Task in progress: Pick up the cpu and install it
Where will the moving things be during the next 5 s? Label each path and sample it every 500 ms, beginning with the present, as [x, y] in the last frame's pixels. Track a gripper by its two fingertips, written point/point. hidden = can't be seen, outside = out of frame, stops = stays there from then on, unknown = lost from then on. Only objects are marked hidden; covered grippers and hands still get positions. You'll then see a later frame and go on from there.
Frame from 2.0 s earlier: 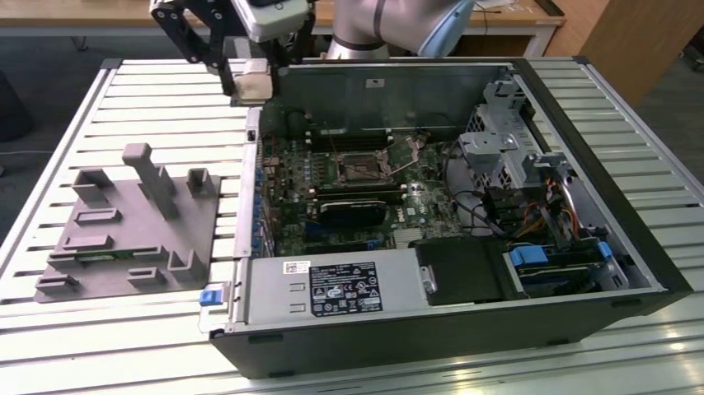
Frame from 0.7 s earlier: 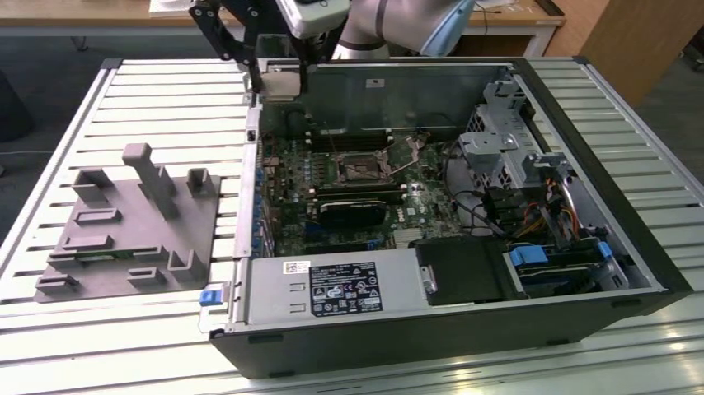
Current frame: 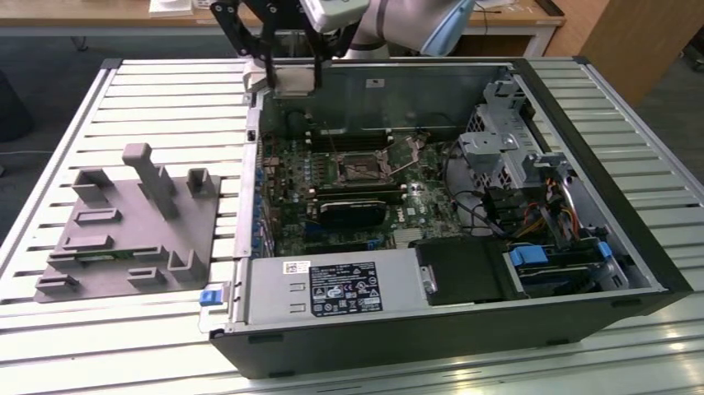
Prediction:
silver square CPU: [295, 81] [305, 77] [314, 73] [321, 68] [331, 65] [343, 64] [354, 63] [365, 63] [373, 63] stops
gripper: [316, 92]/[277, 92] [327, 88]/[289, 88] [334, 82]/[297, 82] [340, 77]/[304, 76] [350, 74]/[315, 74] [361, 73]/[326, 73] [372, 72]/[338, 72] [383, 72]/[349, 71] [390, 71]/[356, 71] stops

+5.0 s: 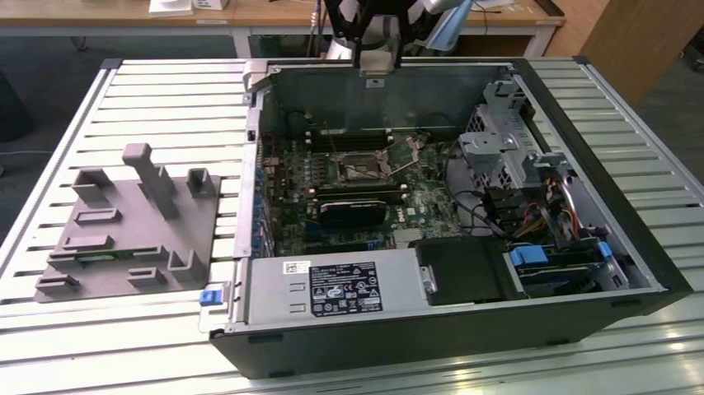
gripper: [392, 71]/[358, 71] [392, 72]/[359, 71] [394, 73]/[360, 71] [395, 75]/[361, 71] [396, 77]/[363, 71] [397, 78]/[364, 71] [398, 80]/[366, 72] [399, 82]/[368, 72] stops

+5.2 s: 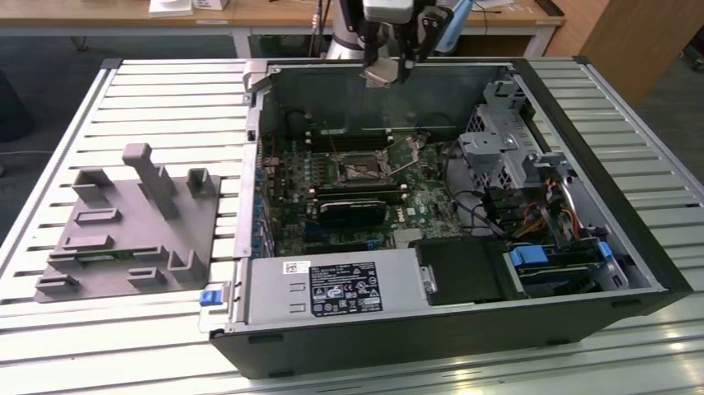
silver square CPU: [383, 72] [383, 73] [383, 74] [382, 75] [382, 76] [380, 78] [377, 80] [376, 82] stops
gripper: [400, 87]/[373, 73] [401, 88]/[374, 74] [401, 90]/[376, 74] [400, 91]/[377, 75] [398, 93]/[377, 76] [395, 96]/[375, 78] [391, 99]/[373, 79] [390, 101]/[374, 81] [389, 103]/[376, 82] stops

